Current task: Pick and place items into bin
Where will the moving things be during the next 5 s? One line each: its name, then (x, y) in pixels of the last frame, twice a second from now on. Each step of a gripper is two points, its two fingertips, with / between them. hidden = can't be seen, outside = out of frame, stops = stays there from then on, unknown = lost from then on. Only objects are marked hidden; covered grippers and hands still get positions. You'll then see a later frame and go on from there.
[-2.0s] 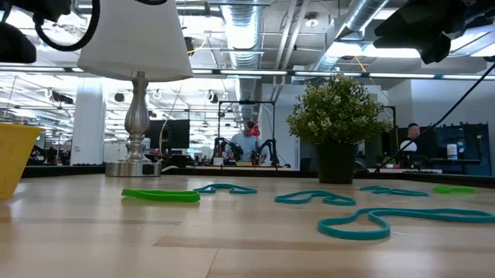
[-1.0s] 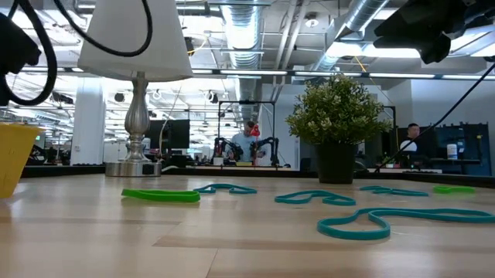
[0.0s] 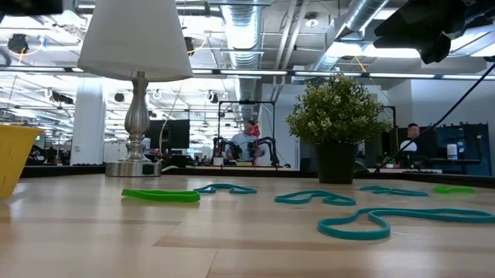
teal rubber band: (394, 191) (394, 191) (394, 191) (394, 191) (394, 191) (381, 190) (365, 185) (321, 153) (175, 43) hidden hidden
robot's left gripper: outside outside outside (43, 5)/outside (62, 66)/(57, 63) (82, 53)/(78, 48) (79, 54)/(74, 48) (79, 54)/(74, 48) (91, 33)/(88, 28) (92, 30)/(89, 26) (91, 34)/(87, 30)
robot's right gripper: (375, 34)/(374, 45) (375, 35)/(374, 45) (370, 38)/(370, 48) (346, 68)/(348, 76) (374, 157)/(375, 159) (373, 192)/(376, 189) (347, 194)/(353, 191) (302, 151)/(303, 151) outside outside outside

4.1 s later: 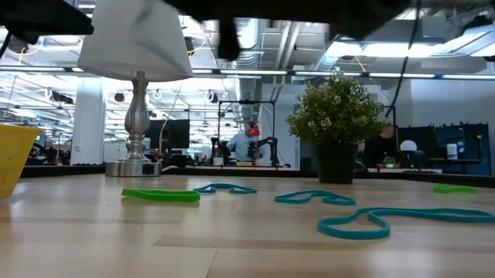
teal rubber band: (315, 198) (315, 198) (315, 198) (315, 198) (315, 198) (315, 198) (296, 186) (201, 128) (105, 70) (29, 23) hidden
robot's left gripper: (92, 29)/(90, 23) (91, 32)/(88, 28) (90, 35)/(87, 31) (88, 40)/(84, 36) (86, 44)/(83, 38) (85, 46)/(83, 38) (92, 61)/(91, 55) (95, 66)/(94, 60) (97, 63)/(96, 58) (104, 48)/(105, 42) (103, 50)/(104, 44)
robot's right gripper: outside outside outside (76, 65)/(86, 75) (277, 38)/(281, 38) (307, 125)/(311, 128) (319, 190)/(324, 190) (319, 204)/(320, 204) (157, 1)/(157, 1) outside outside

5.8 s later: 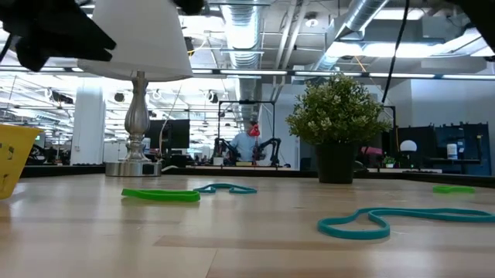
teal rubber band: (225, 188) (225, 188) (225, 188) (225, 188) (225, 188) (178, 105) (108, 38) (19, 104) hidden hidden hidden
robot's left gripper: (112, 56)/(114, 47) (185, 84)/(190, 76) (231, 168)/(235, 165) (222, 178)/(223, 179) (223, 192)/(226, 192) (212, 177)/(212, 177) outside outside outside outside outside
robot's right gripper: outside outside outside outside outside (392, 5)/(393, 12) (360, 35)/(364, 39) (329, 36)/(333, 41) (323, 27)/(327, 33) (324, 29)/(327, 34) (333, 36)/(335, 42)

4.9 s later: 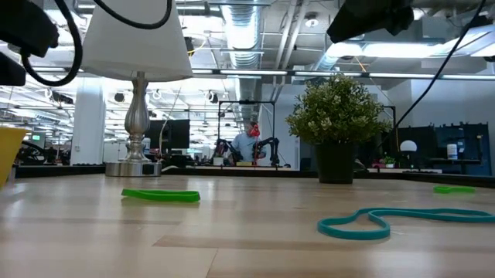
teal rubber band: (404, 221) (404, 221) (404, 221) (404, 221) (404, 221) (402, 218) (298, 136) (147, 19) hidden hidden hidden
robot's left gripper: outside outside (87, 16)/(81, 5) (88, 12)/(81, 1) (87, 12)/outside (84, 12)/outside (80, 13)/(73, 0) outside outside stops
robot's right gripper: (330, 35)/(333, 40) (364, 80)/(362, 86) (399, 148)/(392, 153) (414, 175)/(392, 178) (396, 195)/(375, 195) (391, 227)/(377, 220) (321, 163)/(320, 163) outside outside outside outside/(131, 11)

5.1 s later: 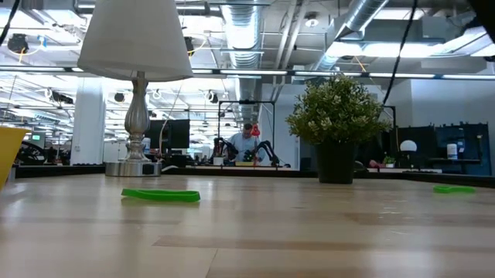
robot's left gripper: outside (105, 26)/(104, 15) (166, 61)/(159, 44) (177, 152)/(165, 141) (180, 196)/(168, 196) (170, 201)/(161, 204) (166, 196)/(166, 196) (85, 40)/(85, 40) outside outside outside
robot's right gripper: outside outside (476, 5)/(449, 28) (491, 66)/(464, 83) (489, 60)/(464, 79) (489, 60)/(464, 79) (489, 60)/(464, 79) (455, 66)/(441, 84) (440, 96)/(430, 110) (446, 125)/(435, 136) outside/(484, 176)

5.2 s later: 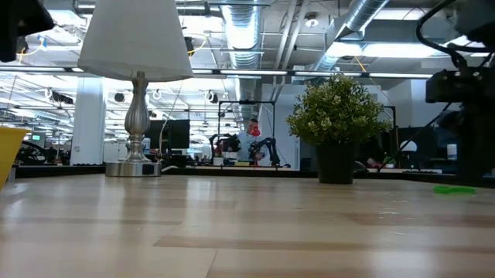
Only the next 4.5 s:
green rubber band: (454, 189) (454, 189) (444, 187) hidden hidden hidden hidden hidden hidden hidden
robot's left gripper: (1, 59)/outside (7, 59)/outside (9, 58)/outside (65, 46)/(50, 37) (117, 8)/(115, 2) (120, 6)/(118, 1) (119, 8)/(117, 4) (118, 8)/(116, 3) outside (95, 24)/(91, 12)
robot's right gripper: (474, 177)/(463, 176) (468, 197)/(459, 192) (438, 186)/(438, 186) (289, 23)/(289, 23) outside outside outside outside/(10, 79) outside outside

